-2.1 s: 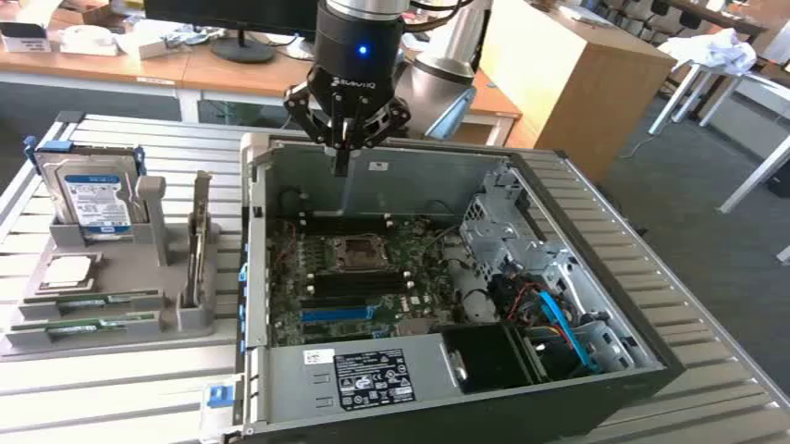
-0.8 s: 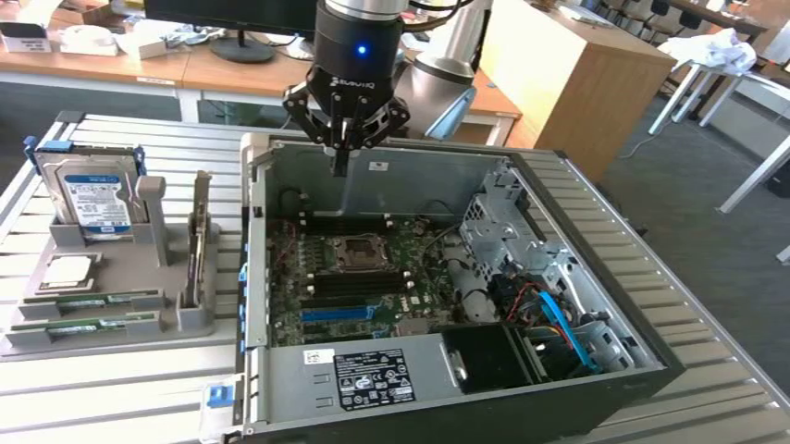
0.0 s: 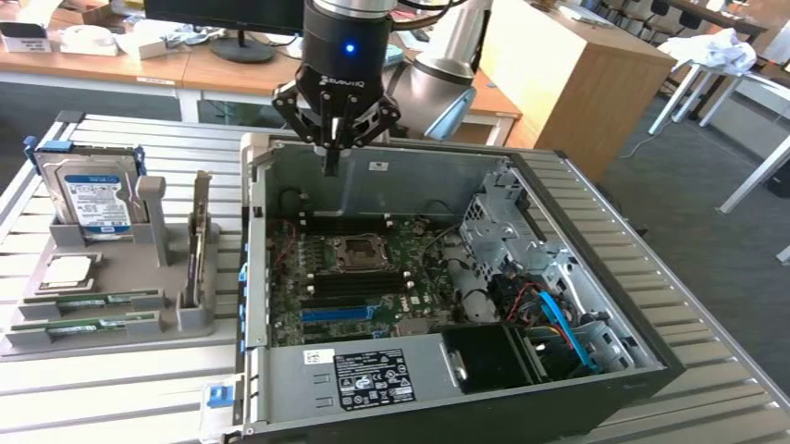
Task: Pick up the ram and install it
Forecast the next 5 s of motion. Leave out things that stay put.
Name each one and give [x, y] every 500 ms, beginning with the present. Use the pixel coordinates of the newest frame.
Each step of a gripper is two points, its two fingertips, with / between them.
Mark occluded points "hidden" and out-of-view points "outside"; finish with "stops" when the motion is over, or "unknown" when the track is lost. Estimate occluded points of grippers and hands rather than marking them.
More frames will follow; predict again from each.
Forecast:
gripper: [328, 172]/[328, 172] [320, 172]/[320, 172] [311, 171]/[311, 171] [301, 171]/[301, 171] [292, 171]/[292, 170] [281, 170]/[281, 170] [271, 170]/[271, 170] [261, 169]/[261, 169] [251, 169]/[251, 169] [242, 168]/[242, 168] [233, 168]/[233, 168]

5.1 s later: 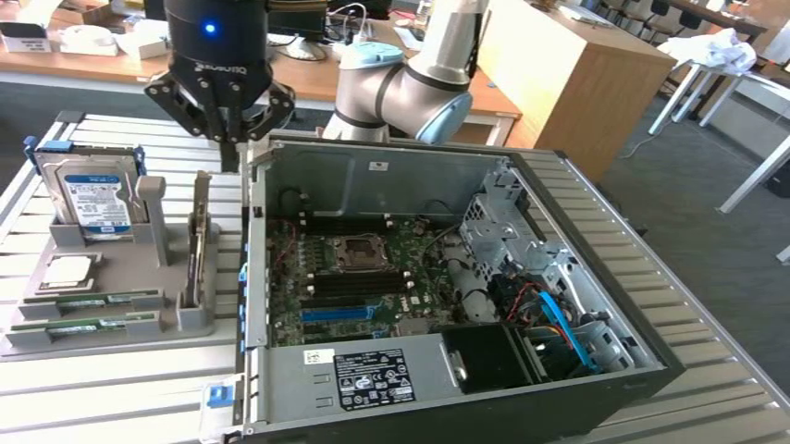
gripper: [231, 168]/[231, 168] [221, 168]/[221, 168] [210, 167]/[209, 167] [198, 167]/[198, 167] [185, 166]/[185, 166] [169, 166]/[168, 166] [153, 165]/[153, 165] [138, 165]/[137, 164] [120, 164]/[120, 164] [104, 163]/[104, 163] [91, 163]/[91, 163]

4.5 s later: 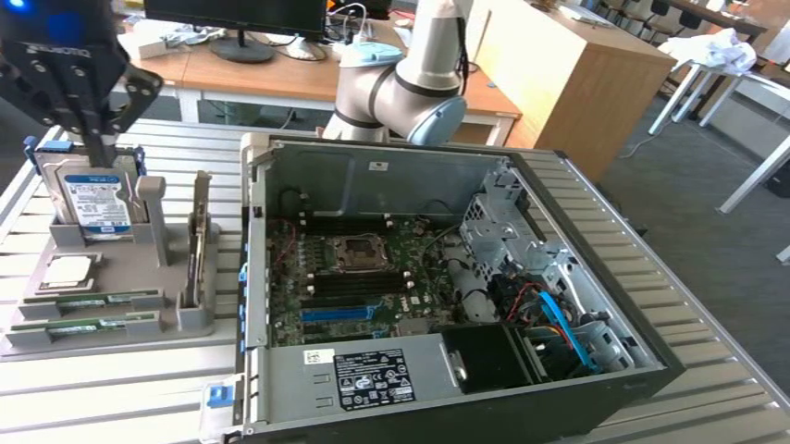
gripper: [104, 163]/[104, 163] [91, 163]/[91, 163] [83, 162]/[83, 162] [75, 162]/[75, 162] [69, 162]/[69, 162] [65, 162]/[64, 162] [65, 162]/[64, 162] [64, 163]/[63, 163] [61, 167]/[61, 167] [59, 171]/[59, 171] [57, 174]/[57, 174]

